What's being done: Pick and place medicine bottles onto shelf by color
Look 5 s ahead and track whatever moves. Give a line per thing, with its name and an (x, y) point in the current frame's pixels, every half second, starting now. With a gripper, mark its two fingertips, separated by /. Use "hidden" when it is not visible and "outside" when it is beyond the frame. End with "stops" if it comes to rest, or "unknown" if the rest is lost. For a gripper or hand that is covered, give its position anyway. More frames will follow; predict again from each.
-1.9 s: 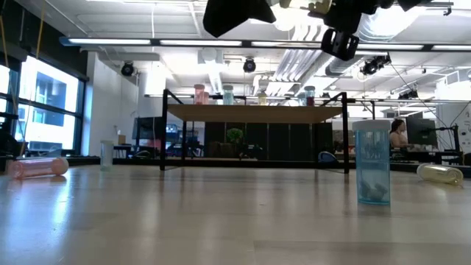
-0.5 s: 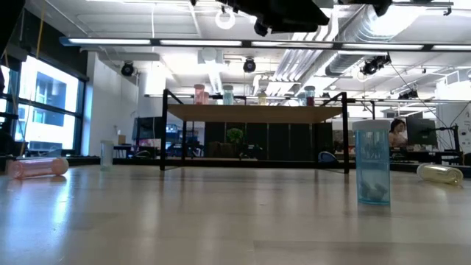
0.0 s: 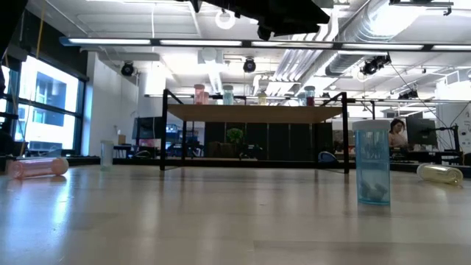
robot's left gripper: (319, 27)/(327, 19) outside outside outside outside outside outside outside outside outside outside
robot's right gripper: outside outside outside outside outside outside outside outside outside (334, 8)/(330, 25) (344, 20)/(343, 34)

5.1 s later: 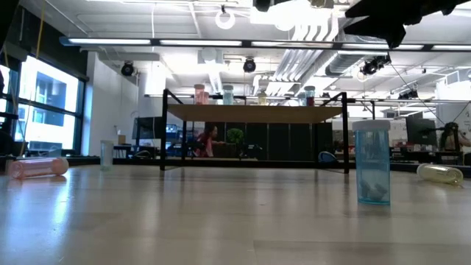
yellow medicine bottle: (319, 1) (297, 7) (278, 26) (270, 40) (269, 43) (269, 43) (269, 43) (269, 43) (269, 43) (269, 43) (271, 31)
robot's left gripper: outside (300, 7)/(303, 1) (281, 28)/(283, 24) (271, 45)/(274, 41) (271, 45)/(274, 41) (272, 45)/(274, 41) (271, 46)/(274, 42) (271, 46)/(273, 42) (271, 46)/(274, 42) (271, 45)/(274, 41) (274, 32)/(276, 28)
robot's right gripper: (345, 16)/(344, 31) outside outside outside outside outside/(263, 12) (255, 10)/(256, 24) outside/(262, 4) outside outside/(273, 7) (269, 4)/(269, 18)

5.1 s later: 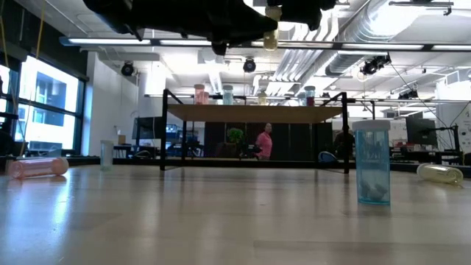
yellow medicine bottle: (272, 29) (271, 28) (271, 23) (272, 22) (272, 21) (276, 19) (288, 13) (290, 23) (270, 58) (263, 86) (264, 91)
robot's left gripper: (274, 30)/(277, 25) (273, 29)/(276, 25) (274, 24)/(276, 20) (274, 24)/(276, 20) (274, 24)/(277, 19) (269, 32)/(276, 24) (248, 20)/(255, 10) outside (204, 17)/(206, 5) (202, 22)/(205, 11) (202, 23)/(205, 12)
robot's right gripper: (269, 5)/(269, 19) (269, 5)/(269, 19) (268, 0)/(267, 14) (268, 3)/(267, 12) (268, 4)/(267, 11) (270, 4)/(270, 12) outside (287, 20)/(291, 24) (264, 51)/(269, 54) (258, 77)/(263, 79) (259, 83)/(264, 84)

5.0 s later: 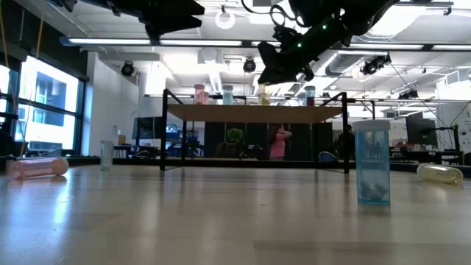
robot's right gripper: (259, 83)/(264, 84) (258, 88)/(264, 90) (258, 89)/(264, 91) (257, 88)/(266, 91) (258, 79)/(267, 83) (263, 56)/(270, 62) (276, 37)/(281, 42) (299, 46)/(304, 50) (327, 70)/(331, 72) (356, 77)/(358, 81) (380, 85)/(386, 85)

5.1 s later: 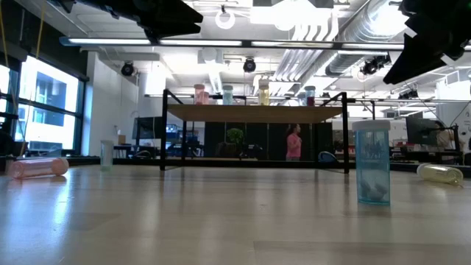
yellow medicine bottle: (440, 174) (440, 174) (440, 174) (440, 174) (440, 174) (440, 174) (440, 174) (440, 174) (441, 174) (444, 174) (422, 164)
robot's left gripper: (201, 29)/(203, 20) (201, 29)/(203, 20) (201, 29)/(202, 20) (199, 17)/(198, 5) (197, 8)/outside stops
robot's right gripper: (385, 83)/(391, 84) (403, 78)/(411, 84) (414, 91)/(423, 95) (425, 102)/(435, 106) (415, 100)/(426, 107) (416, 100)/(430, 110) (435, 130)/(462, 135) (433, 165)/(463, 168) (436, 182)/(464, 186) (447, 184)/(460, 185) (425, 172)/(432, 174)

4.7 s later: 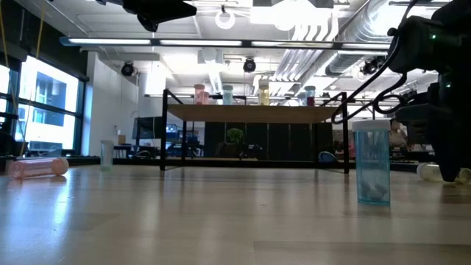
yellow medicine bottle: (444, 174) (394, 144) (328, 80) (302, 11) hidden hidden hidden hidden hidden hidden (245, 1)
robot's left gripper: (196, 11)/outside (196, 10)/outside (198, 1)/outside outside (205, 1)/outside outside (253, 2)/outside outside outside outside outside
robot's right gripper: (448, 184)/(459, 185) (398, 159)/(405, 162) (322, 82)/(322, 91) (297, 2)/(294, 12) outside outside outside outside outside stops

